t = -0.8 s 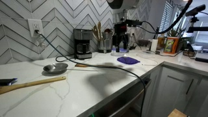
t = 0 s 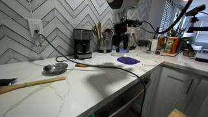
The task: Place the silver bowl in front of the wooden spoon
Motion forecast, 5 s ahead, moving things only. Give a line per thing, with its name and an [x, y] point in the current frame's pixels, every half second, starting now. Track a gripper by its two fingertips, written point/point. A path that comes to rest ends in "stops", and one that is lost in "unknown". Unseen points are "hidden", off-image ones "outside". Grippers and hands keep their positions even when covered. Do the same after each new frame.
gripper: [125, 50]/[118, 52] [111, 50]/[104, 54] [84, 54]/[73, 62] [73, 54]/[62, 63] [71, 55]/[60, 64] [60, 61]/[48, 71] [54, 63]/[43, 74] [53, 63]/[41, 75] [53, 64]/[43, 74] [52, 68]/[49, 72] [52, 70]/[50, 72]

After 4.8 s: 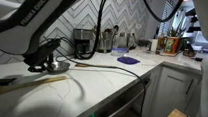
silver bowl: [58, 68] [58, 67] [58, 67] [43, 63] [24, 60] [6, 60] hidden hidden hidden [1, 80] [15, 85]
gripper: [52, 69]/[50, 72] [52, 71]/[51, 72] [51, 69]/[50, 70] [43, 66]/[43, 67] [15, 65]/[14, 66] outside outside outside outside outside outside

